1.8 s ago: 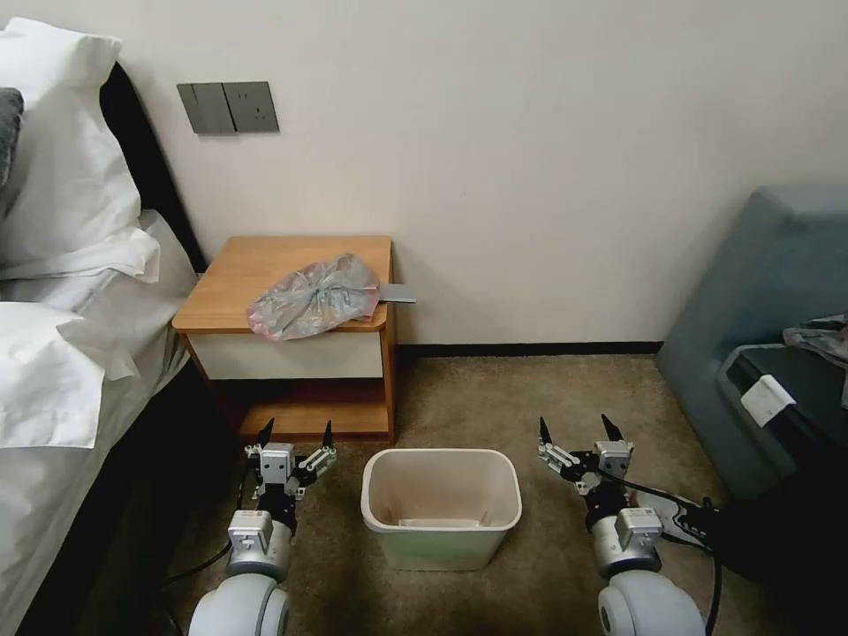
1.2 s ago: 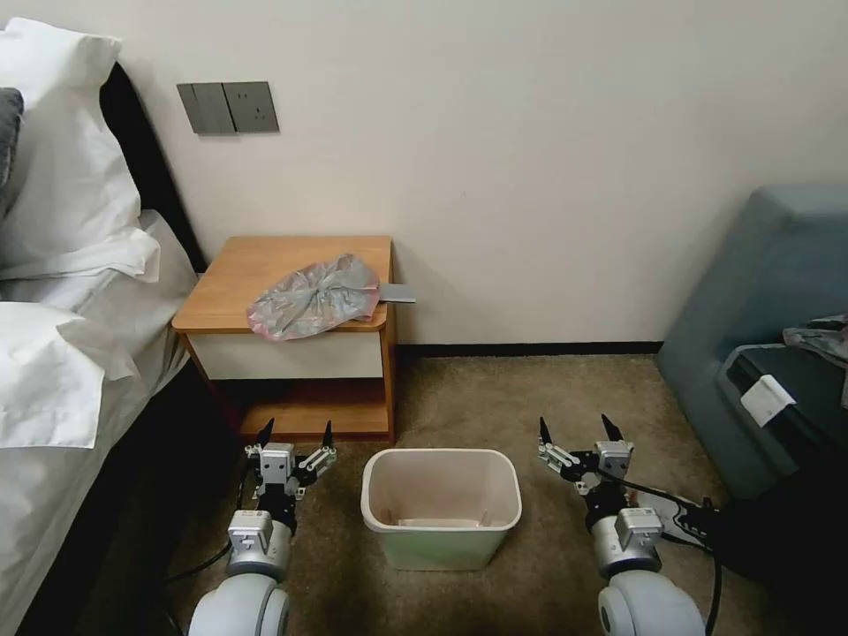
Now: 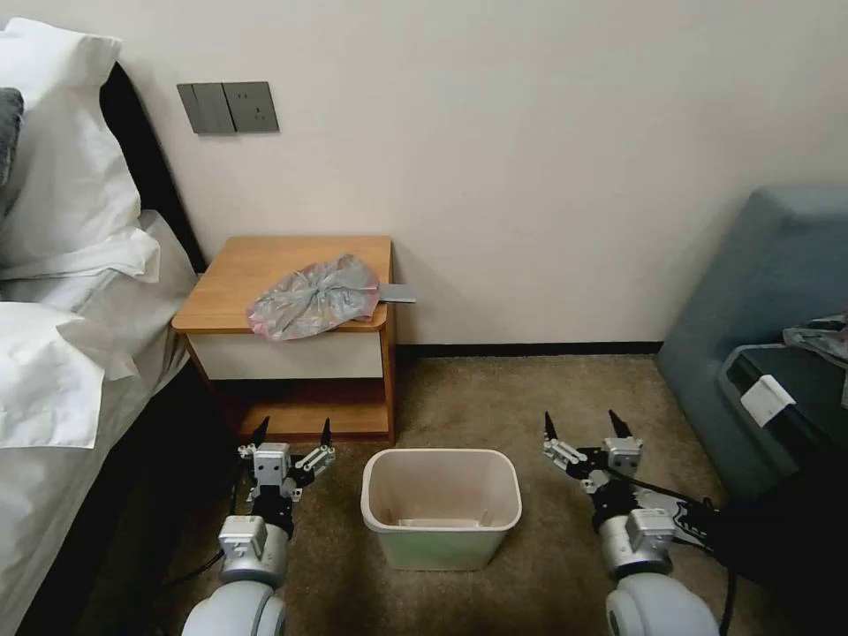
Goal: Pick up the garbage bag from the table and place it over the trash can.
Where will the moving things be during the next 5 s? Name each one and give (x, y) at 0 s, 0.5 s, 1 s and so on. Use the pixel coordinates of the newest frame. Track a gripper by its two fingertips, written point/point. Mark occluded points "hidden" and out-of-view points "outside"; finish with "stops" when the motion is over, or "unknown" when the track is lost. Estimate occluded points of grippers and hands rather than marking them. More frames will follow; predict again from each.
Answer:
gray garbage bag with pink edge: (315, 298) (315, 298) (315, 298) (315, 298) (315, 298) (315, 298) (315, 298) (315, 298) (316, 300) (320, 333) (334, 396)
flat gray strip: (390, 293) (390, 293) (390, 293) (390, 293) (390, 293) (390, 293) (390, 293) (390, 293) (390, 292) (397, 317) (413, 375)
robot's left gripper: (273, 418)/(332, 420) (225, 400)/(303, 395) (214, 424)/(295, 420) (211, 430)/(291, 425) (223, 424)/(301, 423) (210, 438)/(289, 432) (208, 437)/(287, 428) (212, 438)/(291, 430) (211, 435)/(291, 428) (210, 427)/(291, 420) (212, 415)/(293, 410)
robot's right gripper: (603, 417)/(542, 419) (662, 390)/(584, 388) (652, 398)/(576, 398) (611, 375)/(551, 368) (548, 358)/(521, 333) (466, 340)/(455, 305) (422, 326)/(413, 292) (399, 310)/(394, 289) (399, 292)/(399, 290) (408, 299)/(408, 298) (423, 394)/(423, 394)

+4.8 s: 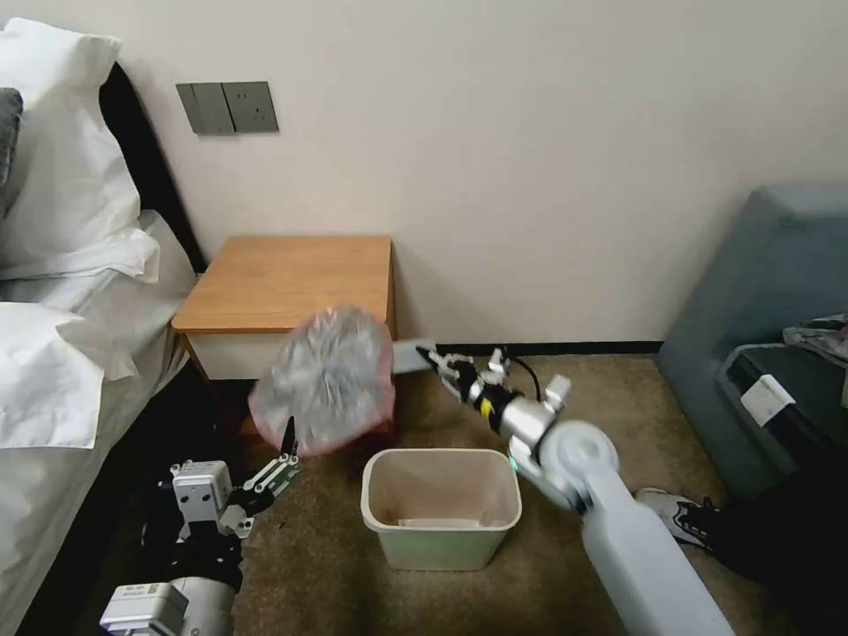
gray garbage bag with pink edge: (326, 380) (346, 420) (366, 461) (382, 491) (383, 484) (385, 484) (388, 485) (395, 482) (404, 478) (409, 474) (412, 474)
flat gray strip: (405, 356) (425, 402) (444, 447) (460, 484) hidden hidden hidden hidden hidden hidden hidden
robot's left gripper: (214, 421)/(294, 415) (214, 408)/(294, 402) (217, 408)/(297, 403) (226, 414)/(303, 410) (261, 441)/(331, 439) (298, 469)/(360, 469) (307, 489)/(361, 486) (329, 490)/(378, 487) (335, 473)/(382, 472) (343, 469)/(387, 468) (354, 474)/(386, 474)
robot's right gripper: (417, 354)/(416, 354) (447, 428)/(447, 428) (467, 466)/(462, 460) (504, 472)/(482, 451) (512, 467)/(484, 438) (512, 463)/(484, 434) (513, 457)/(484, 428) (517, 464)/(488, 435) (519, 470)/(489, 440) (520, 473)/(490, 443) (521, 478)/(491, 448)

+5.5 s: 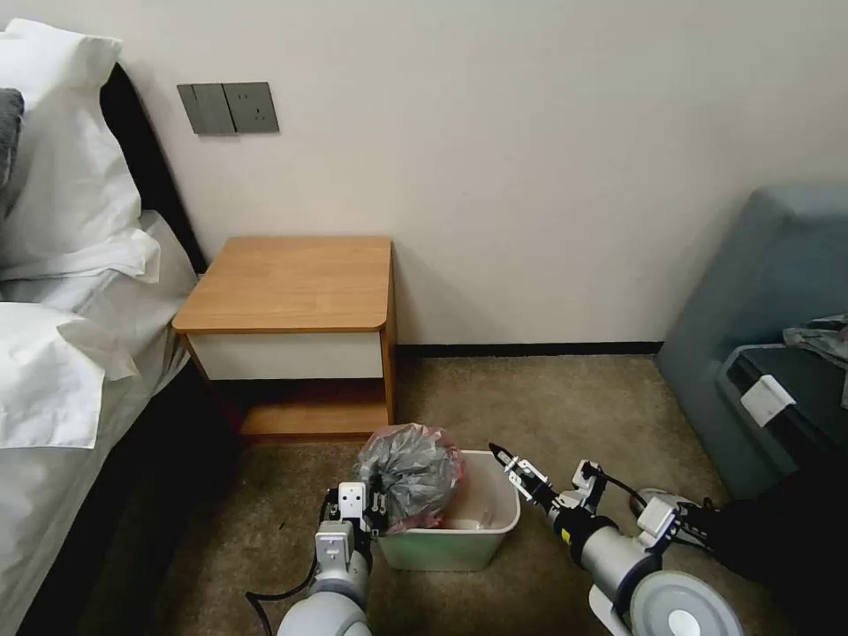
gray garbage bag with pink edge: (409, 477) (408, 470) (406, 463) (404, 456) (401, 461) (401, 468) (403, 464) (404, 452) (403, 450) (392, 440) (382, 433)
pale green trash can: (441, 509) (440, 500) (439, 491) (439, 482) (440, 486) (427, 488) (423, 484) (420, 483) (417, 478) (404, 465) (391, 450)
robot's left gripper: (369, 478)/(384, 477) (375, 462)/(379, 462) (373, 454)/(377, 454) (366, 448)/(369, 448) (363, 455)/(367, 455) (350, 461)/(353, 460) (342, 460)/(346, 459) (342, 454)/(346, 453) (342, 453)/(345, 453) (329, 446)/(333, 445) (316, 436)/(319, 435)
robot's right gripper: (520, 476)/(490, 446) (500, 470)/(462, 456) (480, 461)/(438, 457) (457, 456)/(427, 455) (438, 452)/(430, 452) (455, 432)/(454, 432) (473, 414)/(473, 414) (478, 391)/(478, 391) (483, 400)/(479, 400) (482, 404)/(454, 404) (465, 437)/(426, 418)

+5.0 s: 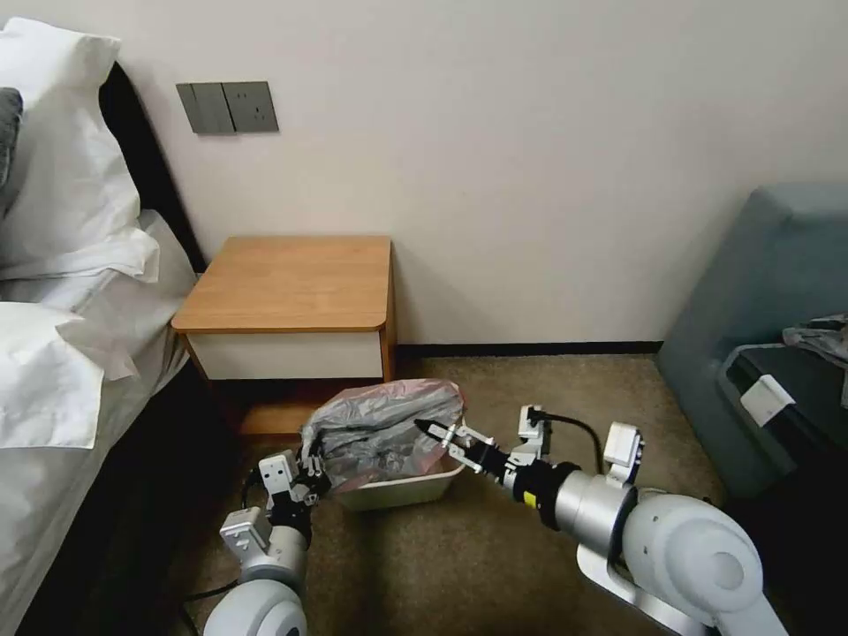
gray garbage bag with pink edge: (382, 433) (387, 420) (390, 418) (393, 415) (390, 414) (386, 413) (382, 412) stops
pale green trash can: (391, 450) (391, 431) (394, 428) (397, 426) (395, 423) (392, 421) (390, 419) (389, 415) (388, 411) (387, 409) (379, 408)
robot's left gripper: (316, 436)/(319, 435) (312, 412)/(316, 411) (315, 401)/(319, 400) (318, 396)/(322, 395) (319, 396)/(323, 396) (319, 398)/(323, 397) (311, 406)/(315, 405) (312, 407)/(315, 406) (310, 401)/(313, 399) (312, 400)/(315, 398) (302, 399)/(305, 398)
robot's right gripper: (465, 437)/(426, 418) (443, 462)/(409, 427) (443, 463)/(406, 431) (442, 460)/(403, 430) (430, 452)/(406, 433) (417, 443)/(414, 441) (409, 436)/(409, 435) (397, 456)/(397, 456) (419, 471)/(419, 471) (443, 454)/(443, 454) (467, 447)/(445, 442)

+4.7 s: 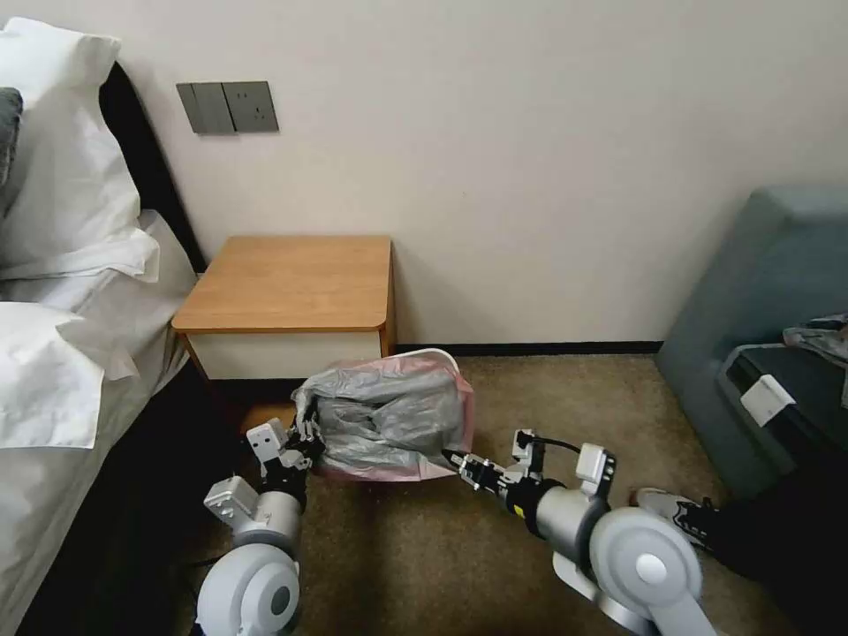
gray garbage bag with pink edge: (386, 417) (375, 417) (375, 415) (377, 415) (378, 415) (380, 413) (384, 407) (387, 402) (387, 397) (379, 391) (377, 387)
robot's right gripper: (451, 456)/(444, 453) (474, 410)/(440, 410) (482, 368)/(437, 370) (459, 364)/(432, 365) (444, 367)/(442, 367) (451, 349)/(451, 349) (468, 350)/(468, 350) (469, 357)/(469, 357) (474, 383)/(474, 383) (476, 387)/(476, 387) (477, 358)/(470, 342)

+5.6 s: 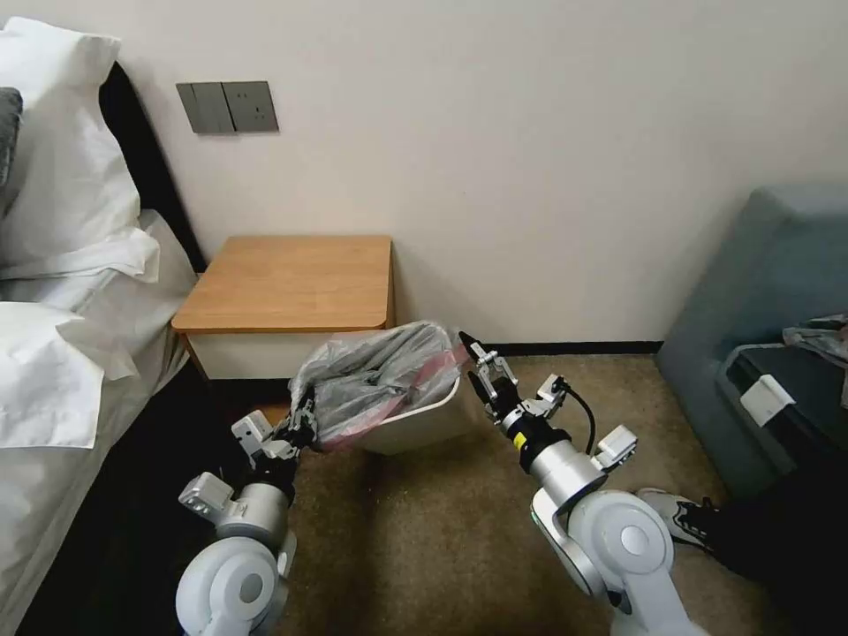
robot's right gripper: (468, 374)/(461, 336) (458, 361)/(454, 334) (455, 350)/(454, 344) (456, 347)/(456, 347) (461, 360)/(461, 360) (465, 374)/(465, 374) (461, 374)/(461, 373) (454, 393)/(454, 392) (458, 383)/(458, 383) (461, 392)/(461, 391) (473, 398)/(461, 396)

